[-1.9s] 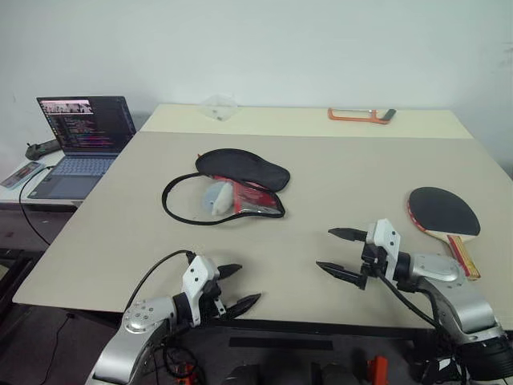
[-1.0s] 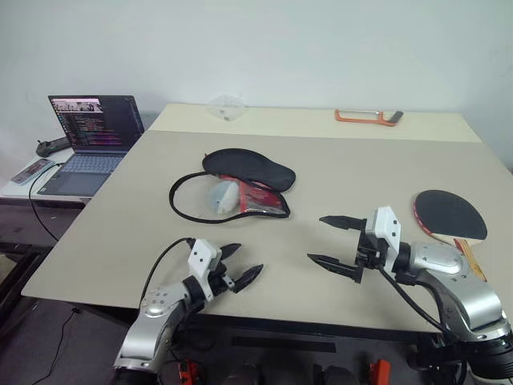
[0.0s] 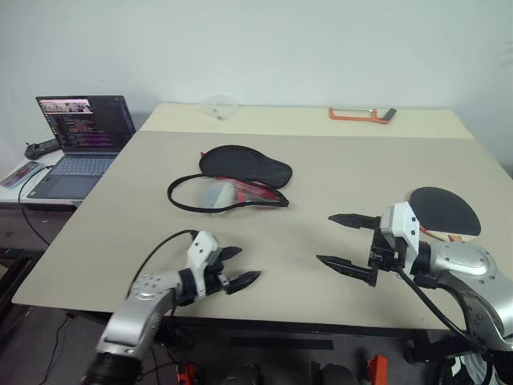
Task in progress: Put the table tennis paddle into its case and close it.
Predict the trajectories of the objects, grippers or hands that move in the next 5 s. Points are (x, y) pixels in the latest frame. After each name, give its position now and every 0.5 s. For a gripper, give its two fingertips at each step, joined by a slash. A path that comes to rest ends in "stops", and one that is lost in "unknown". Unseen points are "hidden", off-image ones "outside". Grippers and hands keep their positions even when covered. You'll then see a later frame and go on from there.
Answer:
black and red paddle case: (232, 179) (232, 179) (231, 179) (226, 180) (219, 181) (215, 181) (224, 179) (242, 180) (260, 181) (259, 183) (253, 188)
table tennis paddle: (447, 223) (447, 223) (446, 222) (439, 218) (430, 214) (427, 212) stops
blue and white plush keychain: (220, 197) (218, 197) (217, 197) (212, 198) (206, 199) (202, 200) (205, 198) (213, 195) (221, 192) (217, 190) (214, 191)
left gripper: (242, 249)/(261, 272) (237, 193)/(257, 221) (203, 170)/(223, 195) (185, 164)/(206, 187) (188, 178)/(204, 203) (189, 189)/(201, 215) (200, 190)/(212, 216) (220, 187)/(231, 213) (240, 184)/(250, 211) (233, 191)/(244, 218) (206, 208)/(216, 237)
right gripper: (328, 217)/(316, 256) (323, 207)/(308, 242) (314, 194)/(296, 223) (293, 185)/(276, 214) (274, 180)/(260, 210) (262, 186)/(254, 207) (262, 192)/(259, 200) (275, 195)/(273, 201) (288, 197)/(286, 202) (279, 200)/(275, 210) (273, 201)/(265, 225)

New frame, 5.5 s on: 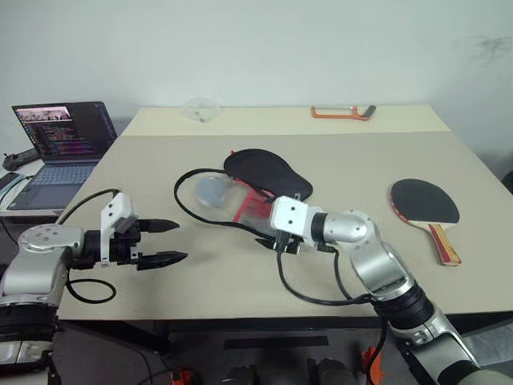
black and red paddle case: (247, 192) (243, 193) (238, 193) (230, 198) (222, 202) (260, 197) (287, 198) (280, 201) (271, 205) (280, 208) (281, 210)
table tennis paddle: (426, 213) (423, 210) (418, 208) (413, 206) (410, 205) (411, 205) (415, 206) (412, 205) (410, 205) (419, 208) (424, 210)
blue and white plush keychain: (212, 192) (207, 192) (201, 193) (196, 195) (192, 196) (208, 189) (221, 186) (216, 186) (212, 187) (221, 185) (224, 184)
left gripper: (180, 225)/(188, 255) (187, 207)/(196, 236) (197, 186)/(208, 213) (204, 184)/(214, 213) (208, 182)/(219, 211) (213, 180)/(223, 208) (216, 180)/(225, 209) (213, 183)/(222, 211) (202, 196)/(212, 222) (190, 216)/(203, 237) (204, 220)/(219, 235)
right gripper: (266, 202)/(255, 239) (283, 190)/(272, 216) (290, 175)/(284, 191) (278, 183)/(274, 192) (266, 188)/(263, 193) (305, 192)/(302, 197) (335, 195)/(332, 200) (331, 196)/(324, 202) (325, 200)/(301, 216) (344, 189)/(323, 212) (346, 185)/(328, 212)

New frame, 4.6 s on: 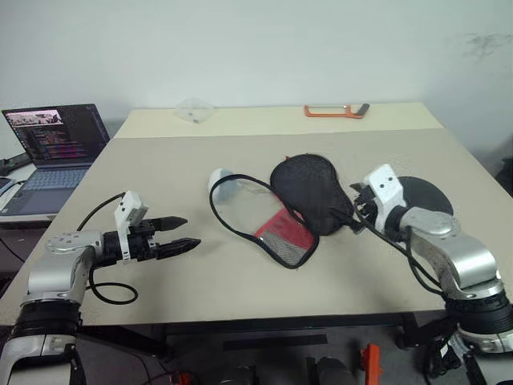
black and red paddle case: (282, 209) (281, 211) (284, 210) (282, 203) (277, 194) (256, 184) (248, 184) (228, 188) (226, 189) (224, 189) (221, 190)
blue and white plush keychain: (223, 184) (224, 184) (226, 184) (226, 182) (227, 180) (208, 179) (204, 181) (203, 181) (201, 181) (199, 181) (194, 183)
left gripper: (188, 221)/(201, 241) (208, 220)/(224, 233) (230, 214)/(248, 224) (228, 198)/(242, 205) (223, 184)/(226, 186) (204, 180)/(208, 184) (174, 182)/(197, 196) (150, 194)/(173, 209) (125, 195)/(150, 210) (146, 157)/(168, 168) (185, 165)/(203, 179)
right gripper: (350, 186)/(329, 210) (345, 185)/(327, 213) (339, 189)/(322, 223) (338, 190)/(321, 224) (338, 188)/(321, 222) (328, 193)/(312, 226) (323, 197)/(307, 229) (314, 188)/(297, 217) (308, 184)/(290, 212) (318, 164)/(291, 182) (291, 169)/(276, 185)

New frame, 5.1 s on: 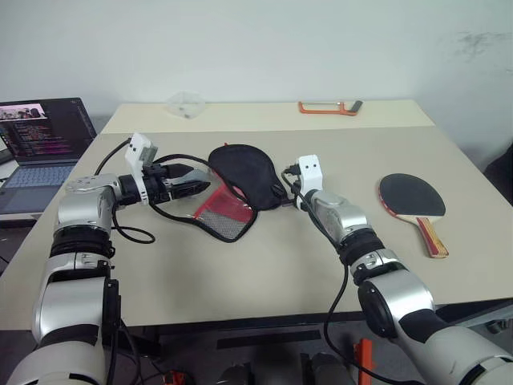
black and red paddle case: (220, 190) (226, 187) (235, 183) (243, 179) (263, 184) (280, 189) (294, 193) (297, 193) (300, 193) (305, 194) (305, 194)
table tennis paddle: (414, 206) (413, 206) (412, 205) (410, 205) (411, 205) (413, 206) (414, 206) (417, 207) (421, 209) (426, 211) (425, 211)
blue and white plush keychain: (193, 184) (194, 182) (194, 181) (195, 179) (211, 177) (228, 175) (242, 174) (245, 174) (248, 173) (253, 173) (254, 174)
left gripper: (194, 168)/(211, 184) (202, 173)/(216, 191) (208, 180)/(220, 200) (215, 186)/(224, 209) (221, 186)/(231, 208) (225, 185)/(234, 207) (228, 184)/(236, 206) (234, 180)/(243, 203) (243, 175)/(252, 202) (262, 172)/(271, 206) (277, 177)/(286, 212)
right gripper: (284, 172)/(273, 188) (287, 181)/(280, 191) (295, 181)/(290, 188) (303, 181)/(300, 184) (317, 192)/(313, 196) (330, 203)/(326, 207) (337, 209)/(333, 213) (362, 197)/(345, 209) (391, 189)/(365, 207) (431, 195)/(411, 217) (439, 211)/(417, 232)

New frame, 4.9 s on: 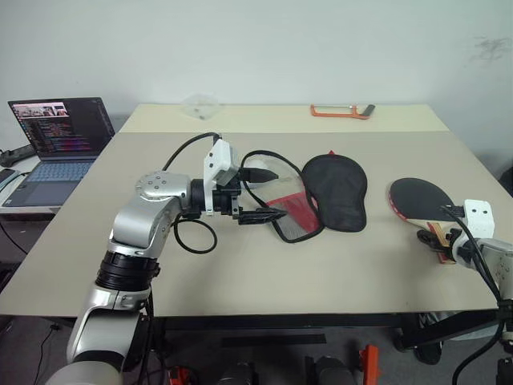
black and red paddle case: (305, 194) (305, 196) (304, 194) (307, 193) (304, 193) (301, 193) (304, 193) (311, 192) (328, 188) (341, 186) (339, 190)
table tennis paddle: (426, 212) (421, 210) (400, 152) (340, 174) (336, 179) (331, 182) (335, 183) stops
left gripper: (279, 176)/(288, 213) (269, 178)/(278, 212) (240, 175)/(252, 204) (233, 175)/(244, 203) (235, 175)/(246, 203) (236, 176)/(247, 204) (233, 193)/(241, 208) (255, 193)/(258, 197) (299, 178)/(302, 181) (323, 162)/(326, 165) (284, 168)/(286, 172)
right gripper: (441, 208)/(417, 233) (433, 223)/(417, 228) (417, 173)/(400, 178) (355, 195)/(341, 199) (350, 197)/(336, 201) (339, 178)/(313, 195) (345, 187)/(322, 211) (351, 199)/(333, 228) (365, 198)/(347, 227) (380, 187)/(359, 213) (378, 172)/(357, 192)

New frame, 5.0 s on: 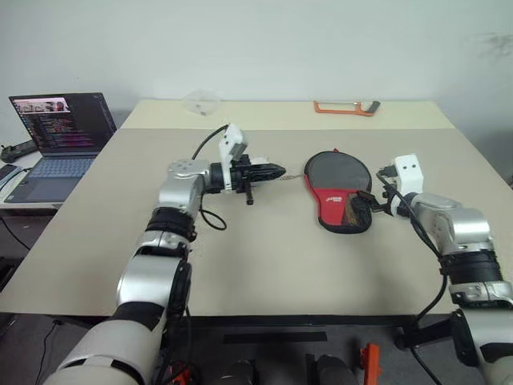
black and red paddle case: (339, 190) (333, 190) (327, 190) (306, 194) (281, 204) (266, 233) (277, 246) (281, 251) stops
table tennis paddle: (339, 183) (333, 183) (327, 184) (306, 188) (281, 198) (266, 224) (277, 237) (280, 241) stops
blue and white plush keychain: (255, 172) (250, 173) (245, 174) (238, 176) (231, 177) (227, 182) (241, 181) stops
left gripper: (284, 168)/(286, 172) (268, 170)/(270, 173) (254, 172)/(256, 175) (241, 200)/(242, 203) (229, 231)/(230, 235) (226, 261)/(228, 265) (208, 267)/(210, 271) (204, 269)/(205, 272) (204, 270)/(206, 274) (208, 266)/(209, 270) (204, 233)/(213, 257)
right gripper: (378, 172)/(357, 192) (363, 183)/(346, 197) (349, 192)/(337, 201) (323, 199)/(314, 206) (294, 212)/(288, 218) (282, 243)/(277, 248) (293, 257)/(288, 263) (297, 261)/(292, 267) (300, 260)/(293, 267) (329, 226)/(308, 247) (286, 205)/(264, 225)

